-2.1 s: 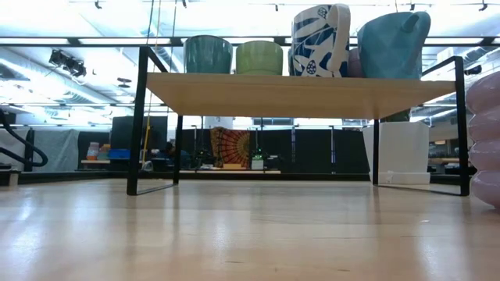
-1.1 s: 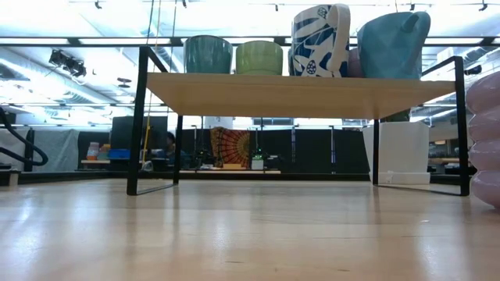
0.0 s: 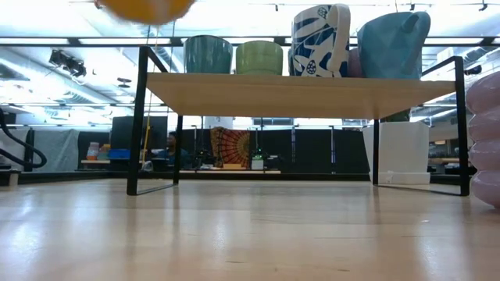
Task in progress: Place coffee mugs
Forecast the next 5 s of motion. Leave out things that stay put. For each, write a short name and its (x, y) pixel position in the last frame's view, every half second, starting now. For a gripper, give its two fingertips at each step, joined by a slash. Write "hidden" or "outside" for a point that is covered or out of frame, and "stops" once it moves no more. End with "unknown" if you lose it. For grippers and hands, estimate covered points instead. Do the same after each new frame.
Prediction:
yellow faceted mug: (145, 2) (217, 25) (241, 35) (250, 40) (254, 42) (256, 44) stops
robot's left gripper: outside (206, 8)/(204, 7) (227, 38)/(225, 38) (237, 43)/(235, 43) (244, 43)/(238, 43) (257, 41)/(244, 40) (252, 20)/(240, 20) (189, 15)/(170, 0) (149, 15)/outside outside outside

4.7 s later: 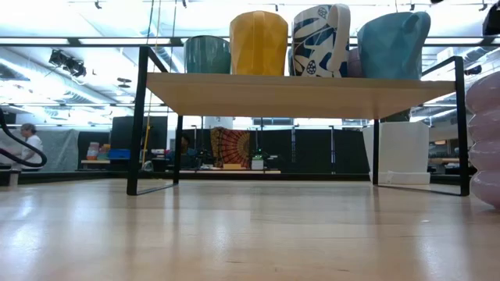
pink ribbed mug: (497, 140) (495, 140) (390, 93) (286, 46) (241, 41) (236, 66) (237, 93) (238, 120) (239, 137) stops
robot's left gripper: outside outside (137, 22)/(109, 29) outside outside outside outside outside outside outside (155, 7)/outside
robot's right gripper: outside outside (481, 11)/(479, 19) outside outside outside (233, 42)/(239, 48) (219, 78)/(229, 85) (200, 15)/(225, 40) outside outside

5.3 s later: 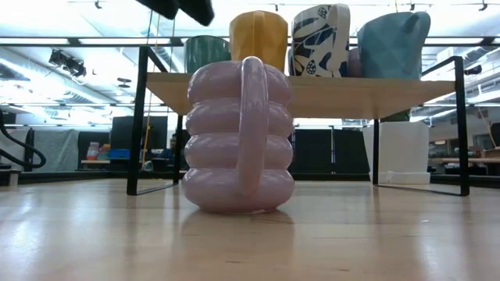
pink ribbed mug: (239, 137) (239, 137) (240, 137) (240, 137) (241, 137) (241, 138) (235, 134) (225, 98) (189, 43) (186, 25) (194, 29)
robot's left gripper: (207, 34)/(176, 30) (231, 54)/(199, 54) (239, 85)/(211, 88) (232, 91)/(204, 93) (238, 86)/(212, 87) (242, 99)/(221, 98) (232, 136)/(210, 140) (186, 113)/(180, 113) (127, 9)/(116, 5) (151, 9)/(143, 8) (170, 29)/(164, 29)

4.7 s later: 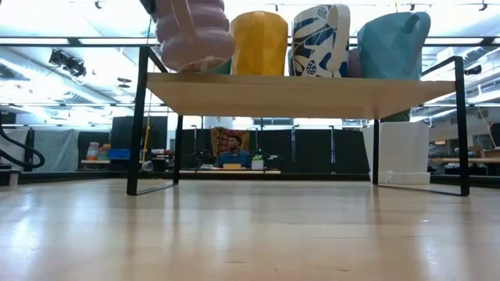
pink ribbed mug: (193, 27) (194, 30) (196, 33) (198, 38) (200, 41) stops
robot's left gripper: (163, 22)/(157, 21) (170, 33)/(164, 32) (171, 40)/(166, 39) (178, 50)/(173, 49) (186, 51)/(174, 50) (194, 36)/(174, 36) outside (225, 11)/(203, 14) (216, 18)/(193, 20) outside outside

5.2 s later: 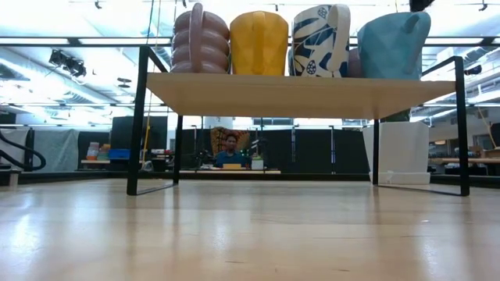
robot's left gripper: outside outside (132, 28)/(120, 16) (122, 48)/(111, 39) (115, 58)/(104, 51) (113, 53)/(101, 47) stops
robot's right gripper: outside outside (414, 8)/(414, 8) (412, 25)/(412, 26) (420, 31)/(419, 31) (450, 15)/(449, 16) stops

